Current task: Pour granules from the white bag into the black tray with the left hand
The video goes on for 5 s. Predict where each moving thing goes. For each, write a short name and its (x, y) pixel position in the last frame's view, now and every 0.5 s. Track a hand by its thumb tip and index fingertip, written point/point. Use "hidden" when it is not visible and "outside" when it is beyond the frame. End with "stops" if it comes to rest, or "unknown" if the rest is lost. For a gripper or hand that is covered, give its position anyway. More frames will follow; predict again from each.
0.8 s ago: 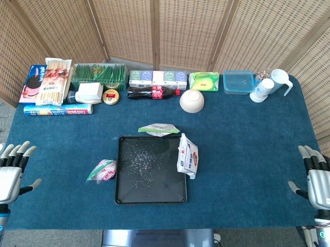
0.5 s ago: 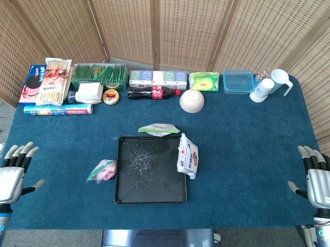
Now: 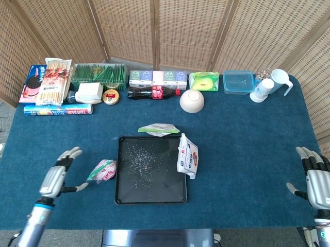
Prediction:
white and pink bag with green zip strip: (103, 171) (103, 171) (105, 171) (99, 172) (94, 172) (95, 169) (104, 160) (110, 152) (117, 148) (119, 147) (115, 152)
left robot hand: (88, 183)/(82, 151) (107, 181)/(102, 150) (111, 179)/(107, 158) (101, 176)/(102, 160) (91, 175)/(99, 161) (92, 171)/(103, 158) (104, 163)/(116, 152) (114, 160)/(126, 150) (121, 157)/(132, 150) (123, 156)/(134, 149) (116, 158)/(128, 149)

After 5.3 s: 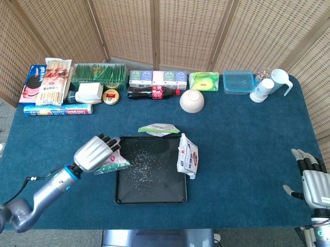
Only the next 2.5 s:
white and pink bag with green zip strip: (110, 156) (94, 159) (96, 160) (100, 161) (103, 163) (106, 169)
left robot hand: (107, 160)/(119, 148) (91, 166)/(98, 149) (92, 169)/(99, 149) (102, 170)/(106, 147) (91, 171)/(94, 139) (64, 171)/(66, 138)

